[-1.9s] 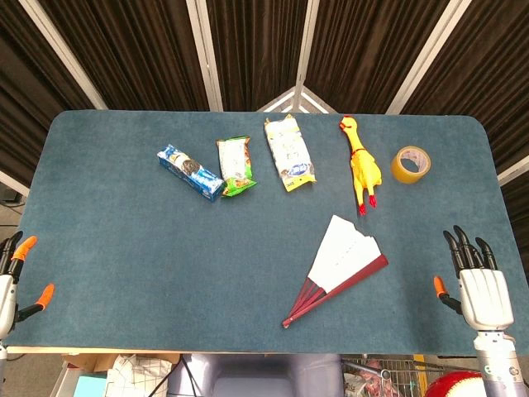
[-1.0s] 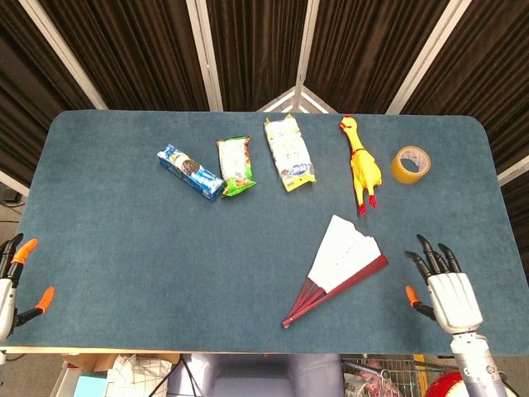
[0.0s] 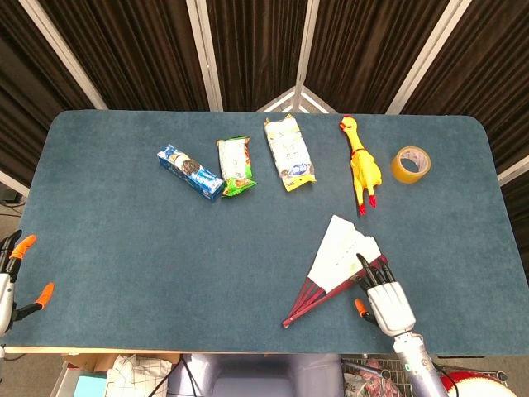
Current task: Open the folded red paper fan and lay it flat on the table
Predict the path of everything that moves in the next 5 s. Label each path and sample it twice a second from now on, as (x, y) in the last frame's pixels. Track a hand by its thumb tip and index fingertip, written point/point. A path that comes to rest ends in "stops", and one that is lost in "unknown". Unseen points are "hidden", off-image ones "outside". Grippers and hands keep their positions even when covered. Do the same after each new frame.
red and white paper fan: (339, 264) (339, 264) (339, 264) (337, 263) (337, 263) (337, 263) (350, 257) (357, 244) (335, 230) (303, 211) (257, 217)
left robot hand: (52, 284)/(35, 236) (53, 283)/(36, 236) (55, 282)/(39, 236) (56, 284)/(41, 237) (58, 283)/(43, 237) (58, 283)/(43, 237) (59, 284)/(45, 238) (69, 283)/(58, 237) (87, 282)/(80, 237) (105, 280)/(98, 235) (131, 278)/(123, 229)
right robot hand: (357, 299)/(351, 279) (350, 296)/(341, 272) (344, 293)/(336, 270) (343, 289)/(338, 273) (342, 289)/(338, 278) (340, 290)/(338, 281) (345, 281)/(344, 272) (346, 260)/(345, 252) (334, 231)/(334, 223) (309, 208)/(310, 201) (265, 213)/(265, 205)

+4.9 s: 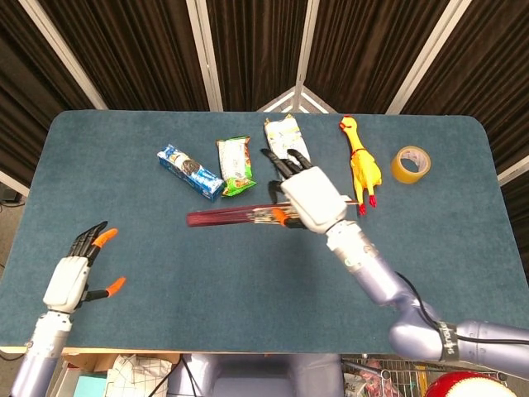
red and white paper fan: (267, 213) (218, 230) (185, 241) (198, 231) (216, 222) (221, 222) (224, 223) (236, 210) (255, 192) (264, 184) (268, 184)
left robot hand: (125, 278)/(117, 230) (154, 278)/(148, 227) (176, 276)/(170, 230) (179, 273)/(176, 241) (172, 269)/(170, 233) (175, 264)/(170, 224) (188, 260)/(183, 224) (186, 258)/(186, 236) (176, 246)/(177, 234) (171, 232)/(169, 222) (173, 227)/(171, 218)
right robot hand: (274, 210)/(274, 203) (227, 223)/(226, 215) (196, 231)/(195, 222) (209, 220)/(208, 212) (226, 212)/(226, 204) (231, 212)/(231, 204) (235, 213)/(234, 205) (245, 210)/(244, 202) (272, 195)/(272, 186) (305, 185)/(305, 176) (329, 188)/(329, 179)

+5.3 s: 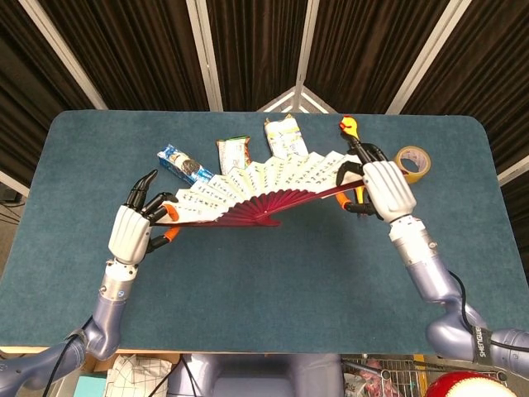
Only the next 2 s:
red and white paper fan: (271, 187) (286, 195) (298, 205) (296, 213) (296, 213)
left robot hand: (178, 227)/(176, 219) (184, 227)/(184, 205) (186, 229)/(186, 190) (159, 248)/(157, 205) (118, 268)/(117, 225)
right robot hand: (339, 194)/(338, 185) (352, 208)/(348, 179) (367, 225)/(358, 176) (387, 238)/(381, 189) (398, 248)/(402, 197)

